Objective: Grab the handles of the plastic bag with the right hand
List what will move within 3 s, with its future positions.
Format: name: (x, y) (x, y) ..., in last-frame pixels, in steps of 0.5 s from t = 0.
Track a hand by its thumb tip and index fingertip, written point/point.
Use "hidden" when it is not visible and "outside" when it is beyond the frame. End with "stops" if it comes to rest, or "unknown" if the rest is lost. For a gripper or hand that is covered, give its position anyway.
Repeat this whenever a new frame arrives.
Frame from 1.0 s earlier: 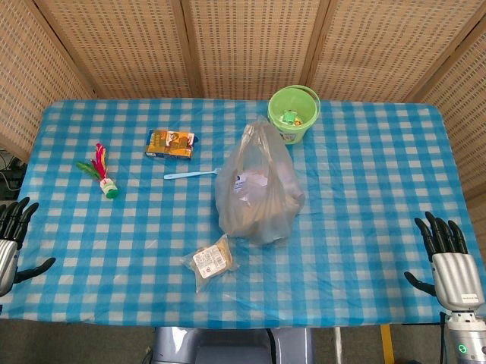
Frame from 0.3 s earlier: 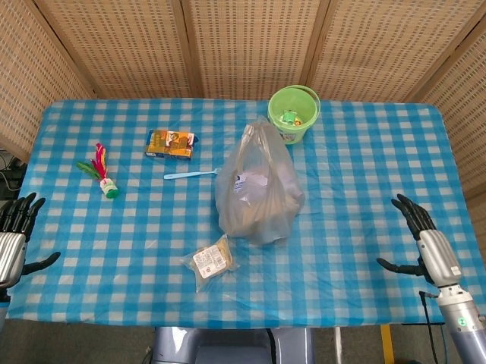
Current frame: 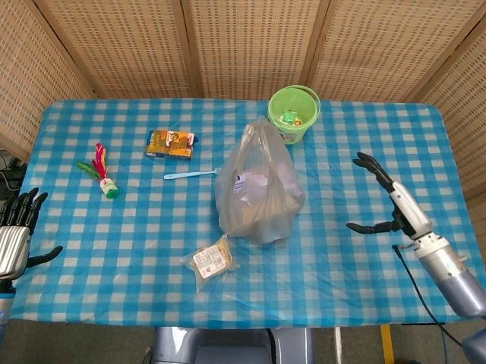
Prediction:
left robot hand: (62, 247)/(46, 194) (58, 243)/(41, 190) (55, 240)/(37, 187) (51, 238)/(31, 185) stops
right robot hand: (347, 225)/(354, 161) (299, 201)/(295, 140) (251, 198)/(248, 144) (225, 176)/(216, 130) (212, 174)/(215, 156) (218, 173)/(238, 170) (228, 158)/(243, 169)

